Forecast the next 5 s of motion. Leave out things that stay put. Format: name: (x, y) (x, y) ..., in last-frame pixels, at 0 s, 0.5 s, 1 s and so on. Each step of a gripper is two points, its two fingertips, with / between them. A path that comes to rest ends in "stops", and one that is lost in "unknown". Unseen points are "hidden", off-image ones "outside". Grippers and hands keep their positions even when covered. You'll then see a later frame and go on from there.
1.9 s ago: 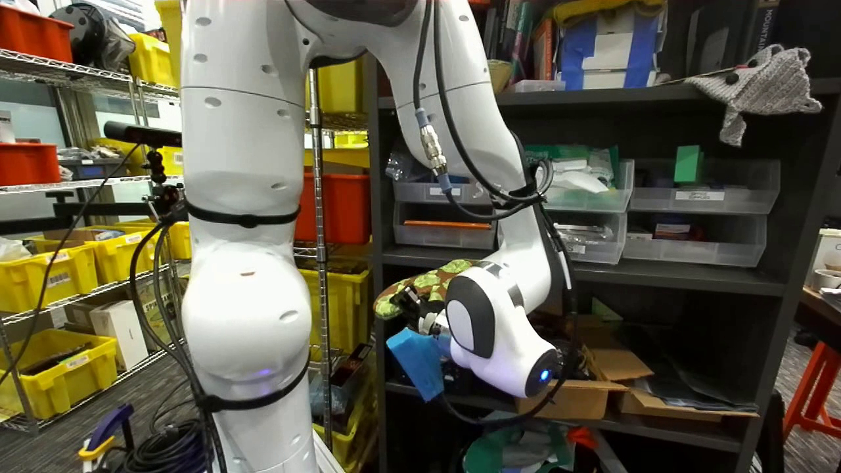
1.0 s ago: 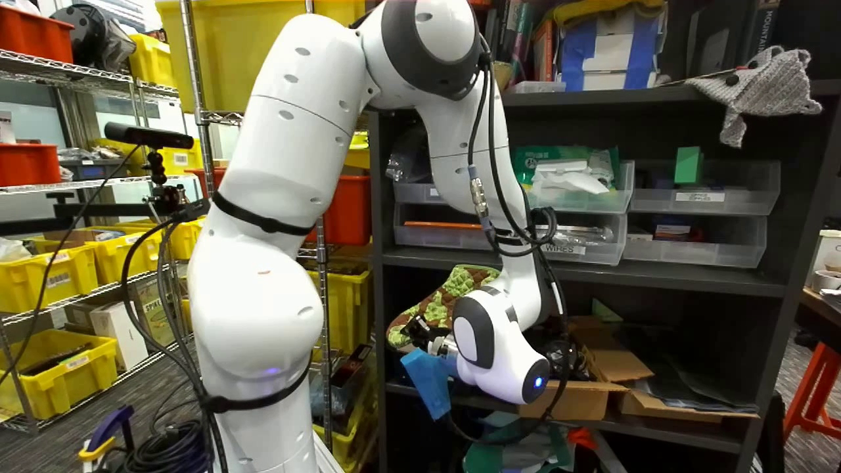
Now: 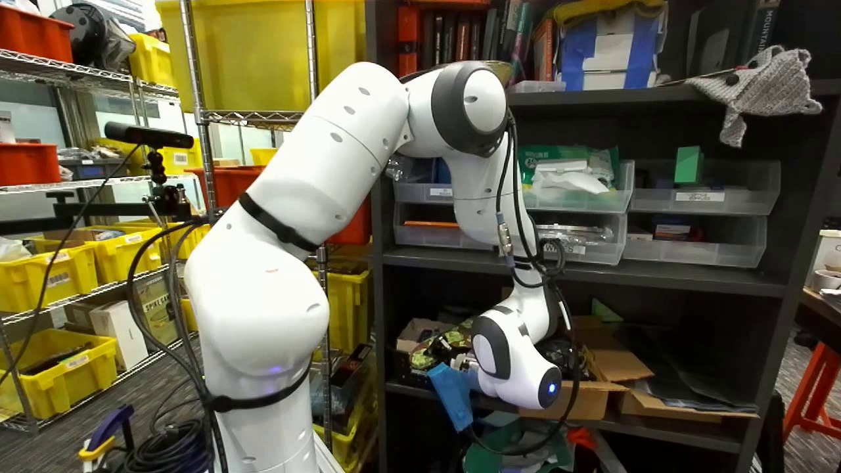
green and brown patterned oven mitt: (459, 344) (447, 344) (434, 345) (421, 347) (413, 347) (417, 325) (427, 319) (437, 313) (446, 307) (451, 311) (458, 325)
gripper: (427, 356)/(425, 352) (418, 358)/(416, 354) (403, 362)/(400, 358) (388, 368)/(385, 365) (378, 370)/(375, 367) (383, 345)/(380, 342) (396, 321)/(393, 319) (411, 307)/(408, 304) (423, 309)/(411, 299) (429, 314)/(411, 299) (437, 332)/(419, 314)

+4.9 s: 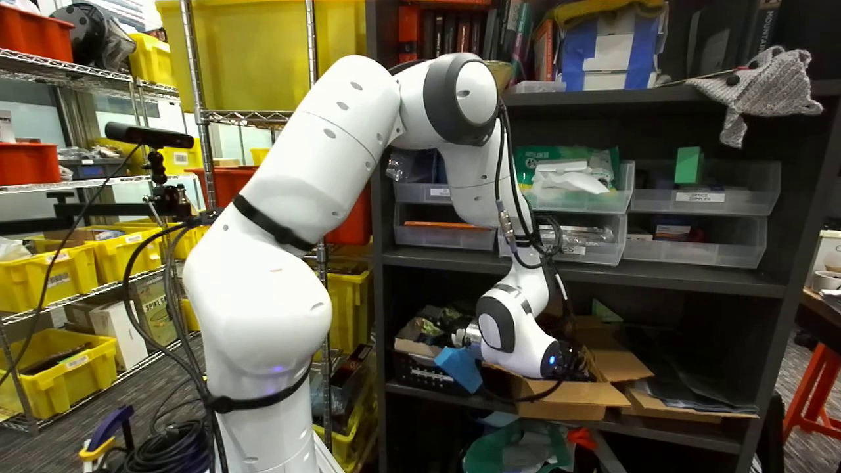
green and brown patterned oven mitt: (457, 325) (463, 329) (470, 334) (480, 342) (485, 347) (492, 350) stops
open cardboard box with black bags: (564, 369) (564, 367) (564, 366) (568, 363) (573, 361) stops
gripper: (436, 330)/(417, 312) (444, 343)/(425, 323) (455, 345)/(434, 326) (481, 358)/(454, 343) (489, 368)/(460, 357) (498, 374)/(469, 359) (517, 394)/(493, 367) (549, 407)/(527, 374) (583, 399)/(562, 365) (600, 387)/(577, 356) (607, 390)/(577, 362)

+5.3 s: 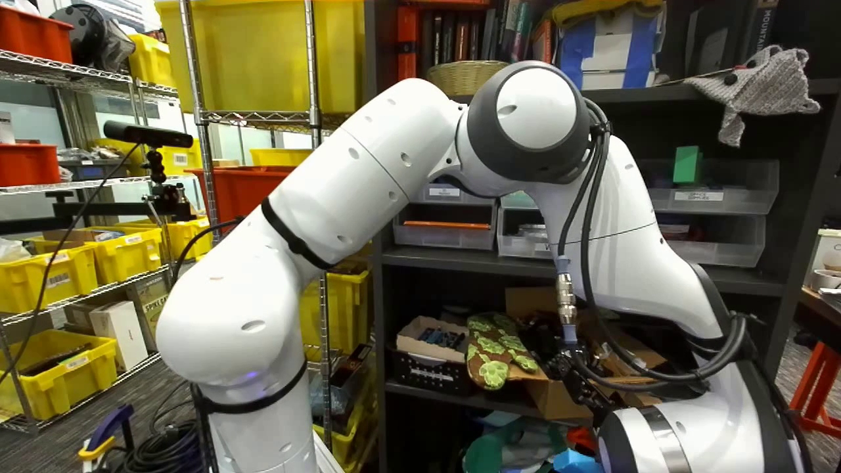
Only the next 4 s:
gripper: (610, 392)/(572, 369) (625, 392)/(579, 374) (650, 358)/(599, 353) (657, 359)/(604, 356) (640, 327)/(588, 331) (605, 306)/(554, 316) (614, 258)/(561, 279) (627, 256)/(572, 278) (622, 269)/(568, 289)

